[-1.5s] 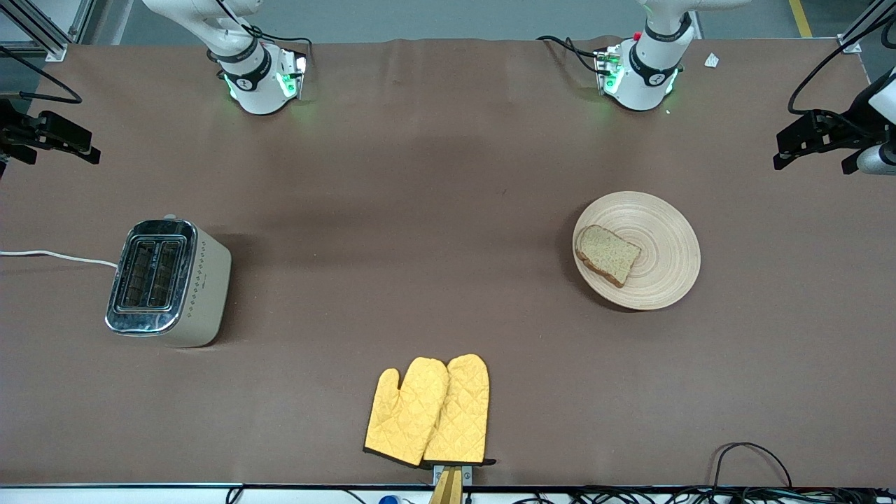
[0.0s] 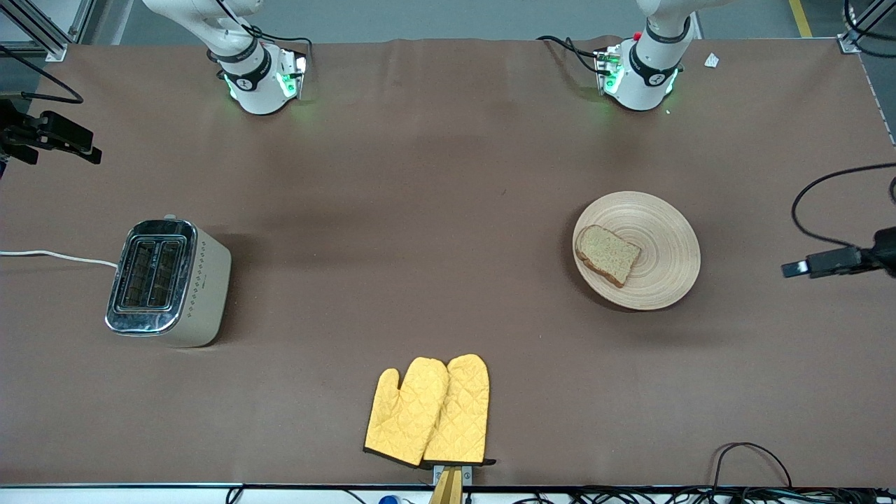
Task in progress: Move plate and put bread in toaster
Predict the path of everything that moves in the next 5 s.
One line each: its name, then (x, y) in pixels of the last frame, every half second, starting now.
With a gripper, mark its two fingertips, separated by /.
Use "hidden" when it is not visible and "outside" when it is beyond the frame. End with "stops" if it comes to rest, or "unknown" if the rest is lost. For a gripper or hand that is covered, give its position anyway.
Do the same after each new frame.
round wooden plate: (637, 251) (637, 251) (637, 251) (637, 251) (637, 251) (636, 251) (626, 251) (573, 256) (488, 261) (438, 263) (434, 264)
slice of bread: (608, 255) (608, 255) (608, 255) (608, 255) (608, 255) (606, 255) (595, 257) (544, 260) (459, 267) (409, 271) (406, 272)
robot's left gripper: (785, 272)/(808, 274) (743, 297)/(752, 306) (715, 295)/(721, 308) (697, 284)/(699, 293) (693, 274)/(695, 282) (688, 272)/(689, 275) (681, 273)/(681, 274) (631, 280)/(631, 282) (544, 285)/(544, 287) (480, 281)/(482, 282) (507, 286)/(517, 296)
robot's right gripper: (41, 160)/(99, 160) (42, 160)/(100, 160) (52, 162)/(110, 160) (98, 171)/(153, 168) (136, 185)/(184, 185) (162, 181)/(207, 188) (171, 172)/(215, 183) (181, 173)/(225, 182) (193, 183)/(237, 192) (203, 198)/(246, 207) (272, 239)/(309, 249)

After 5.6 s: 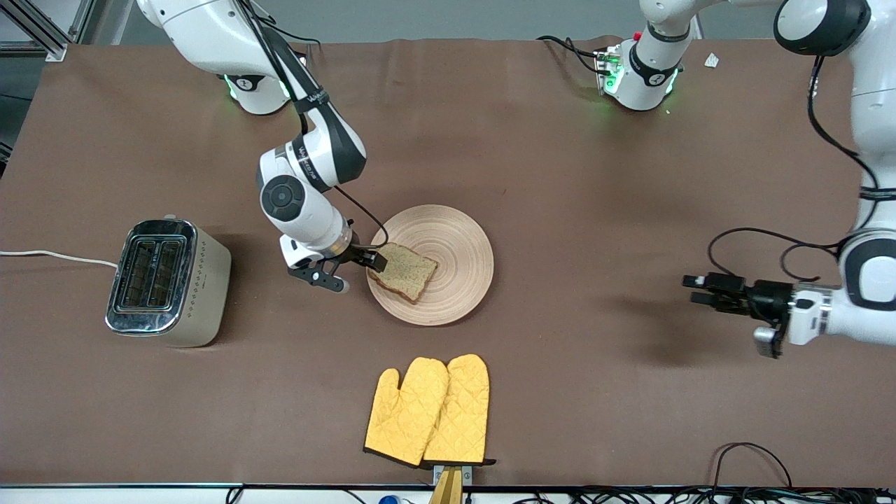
slice of bread: (403, 273) (403, 273) (403, 273) (405, 273) (406, 274) (391, 268) (352, 254) (274, 233) (181, 216) hidden hidden
robot's left gripper: (682, 281)/(689, 296) (735, 275)/(762, 290) (755, 201)/(798, 213) (770, 178)/(840, 185) (802, 161)/(871, 162) (793, 163)/(858, 166) (783, 165)/(847, 169) (782, 166)/(846, 169) (773, 166)/(837, 168) stops
robot's right gripper: (346, 258)/(379, 269) (359, 257)/(385, 266) (369, 258)/(386, 263) (374, 260)/(384, 263) (378, 262)/(379, 262) (373, 245)/(374, 245) (344, 226)/(345, 226) (262, 221)/(263, 221) (175, 217)/(176, 217) (123, 218)/(125, 218) (111, 239)/(113, 239)

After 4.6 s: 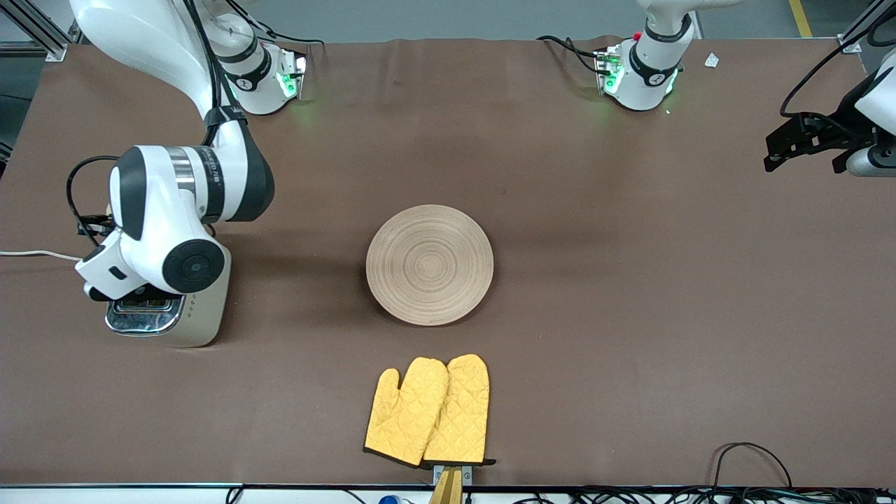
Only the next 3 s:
slice of bread: hidden hidden (122, 263) (123, 265) hidden hidden (160, 280)
robot's right gripper: (113, 220)/(115, 220) (112, 247)/(113, 247) (109, 260)/(110, 260) (110, 268)/(112, 268) (106, 269)/(124, 270) (92, 268)/(151, 270) (82, 238)/(146, 245)

